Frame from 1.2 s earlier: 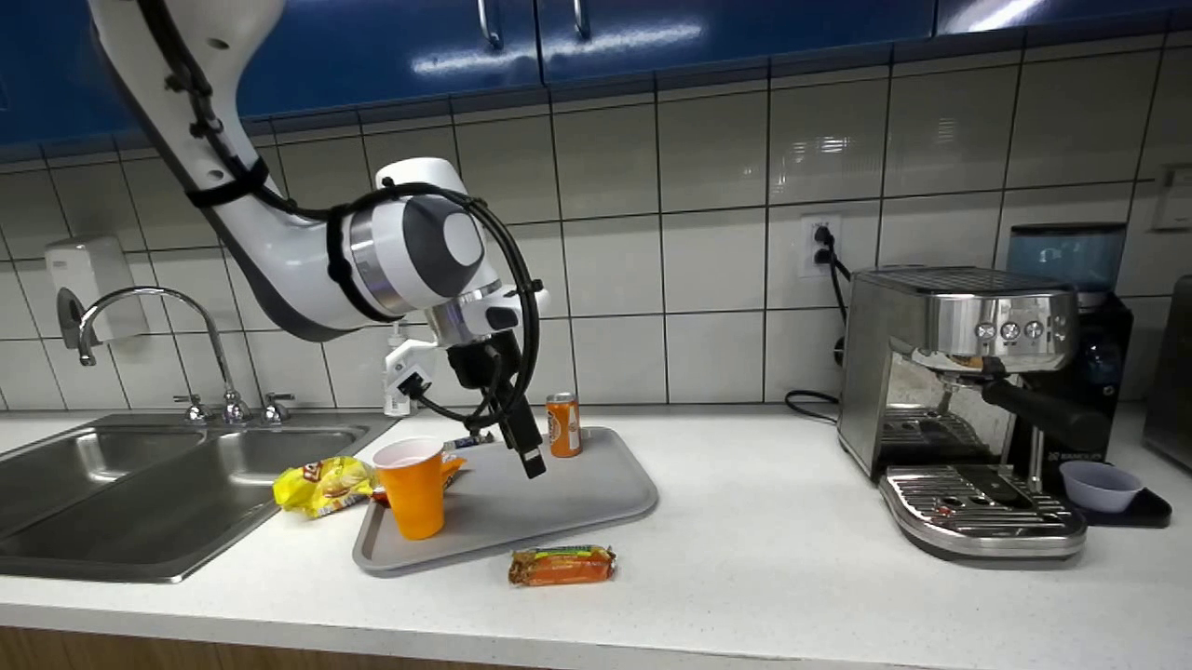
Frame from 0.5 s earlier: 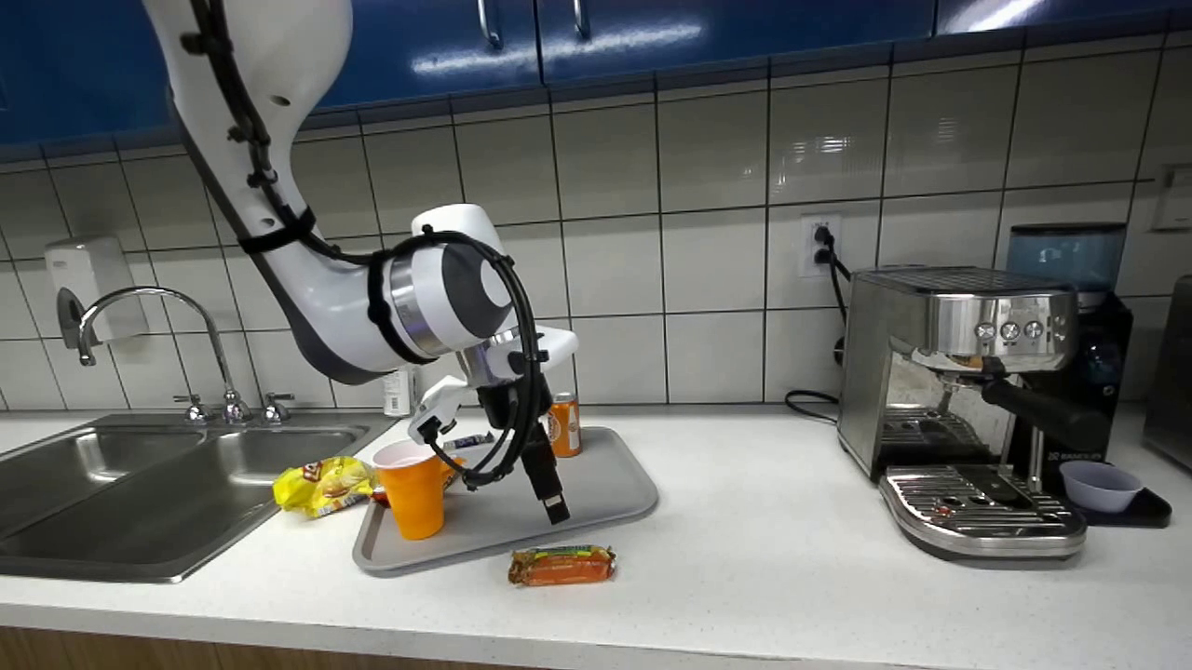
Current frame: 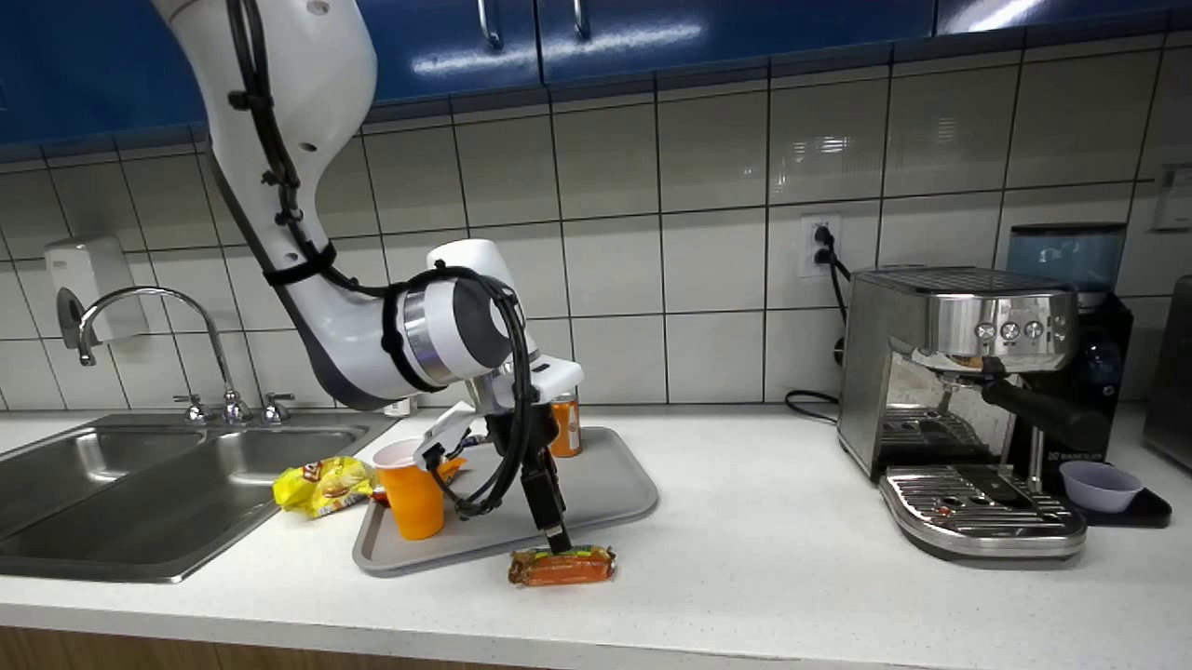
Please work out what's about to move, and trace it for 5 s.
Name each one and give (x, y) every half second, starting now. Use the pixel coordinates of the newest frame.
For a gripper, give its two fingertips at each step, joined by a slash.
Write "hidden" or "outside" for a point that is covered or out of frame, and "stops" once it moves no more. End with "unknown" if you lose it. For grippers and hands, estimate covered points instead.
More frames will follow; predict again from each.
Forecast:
orange wrapped snack bar: (563, 566) (563, 566) (563, 566) (564, 566) (575, 564) (585, 554) (584, 532) (581, 501) (573, 471) (567, 476) (566, 488)
gripper: (565, 549)/(556, 515) (567, 573)/(561, 537) (569, 587)/(566, 550) (576, 579)/(575, 560) (590, 577)/(590, 560) (599, 568)/(601, 550) (598, 543)/(600, 526) (595, 510)/(596, 494) (586, 478)/(586, 463) (580, 484)/(579, 470) (578, 495)/(578, 482)

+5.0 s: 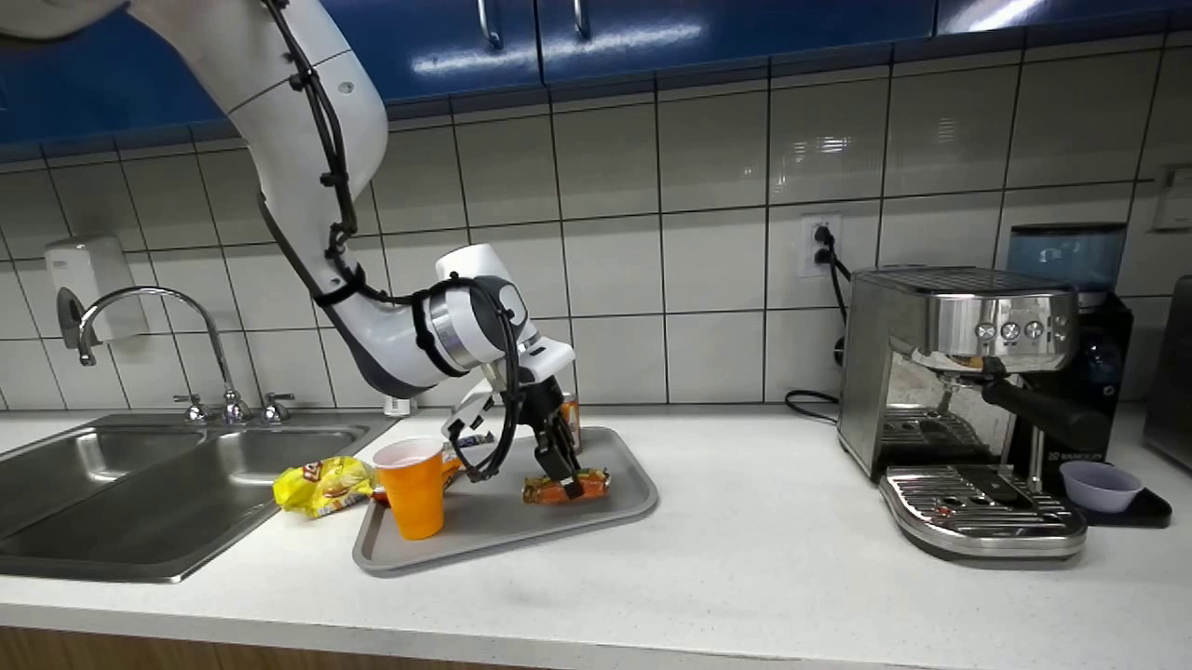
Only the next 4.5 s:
gripper: (578, 495)/(578, 482) (576, 499)/(576, 473) (572, 488)/(570, 459) (560, 474)/(558, 445) (540, 449)/(533, 420) (502, 426)/(487, 401) (475, 416)/(449, 395) (459, 410)/(425, 392) stops

